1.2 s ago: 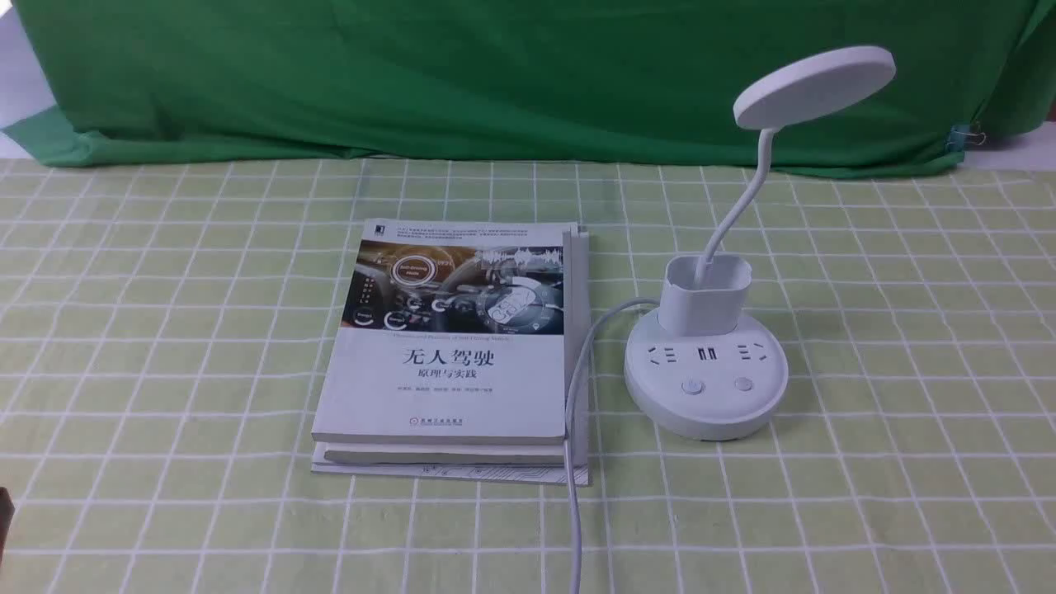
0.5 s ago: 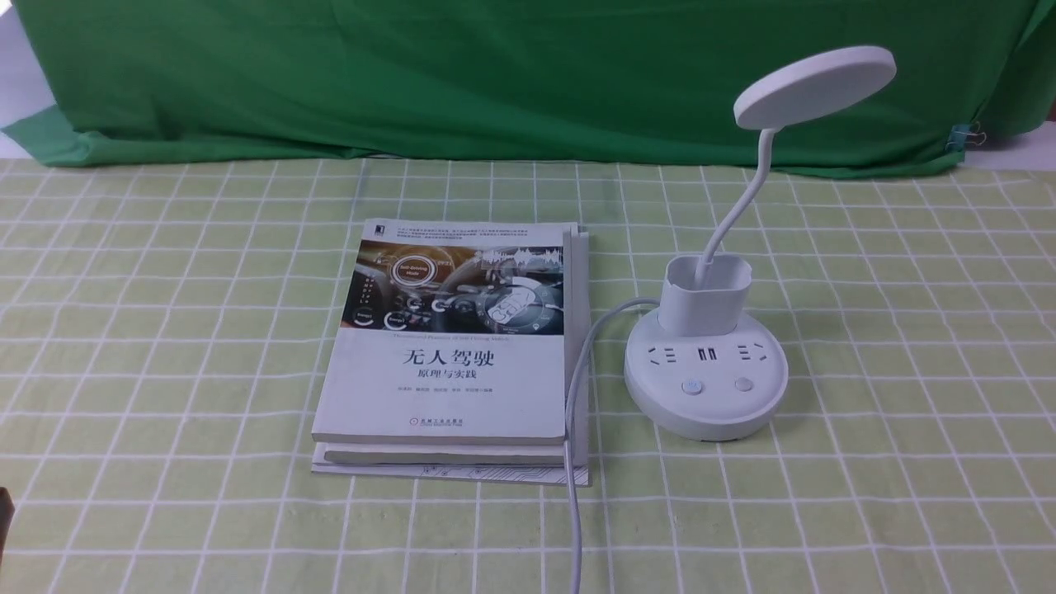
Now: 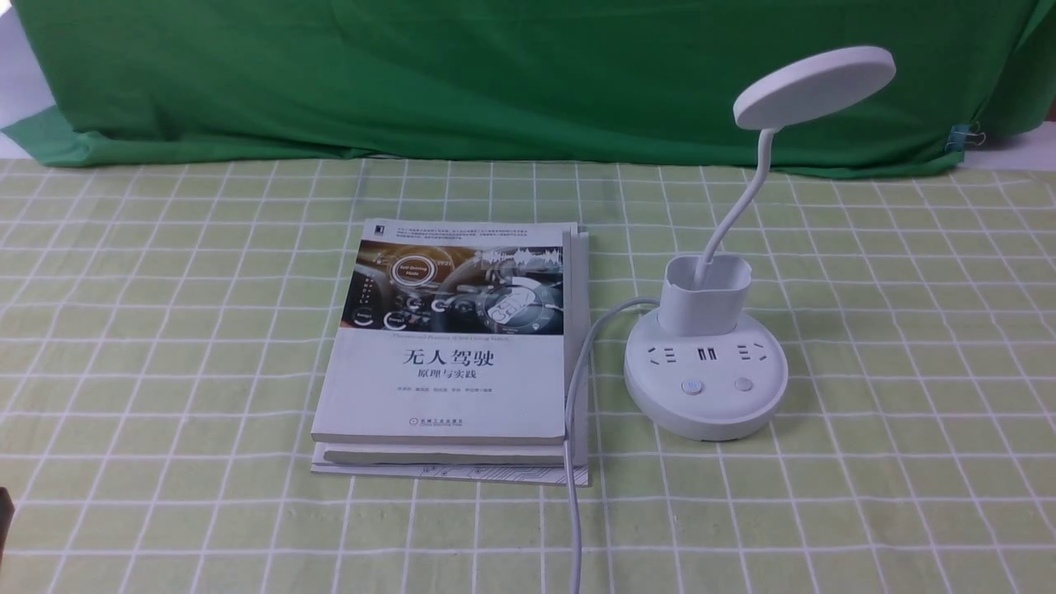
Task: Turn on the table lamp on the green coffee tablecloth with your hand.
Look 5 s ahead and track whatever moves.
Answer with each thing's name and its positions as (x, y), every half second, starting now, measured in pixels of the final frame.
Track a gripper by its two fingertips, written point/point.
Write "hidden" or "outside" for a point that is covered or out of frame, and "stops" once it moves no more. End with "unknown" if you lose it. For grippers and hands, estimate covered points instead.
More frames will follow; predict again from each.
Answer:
robot's right gripper: outside outside outside (850, 393)/(854, 392) (756, 354)/(759, 353) (739, 369)/(742, 368) (752, 348)/(755, 347) (832, 423)/(836, 421) (945, 452)/(951, 451) outside outside

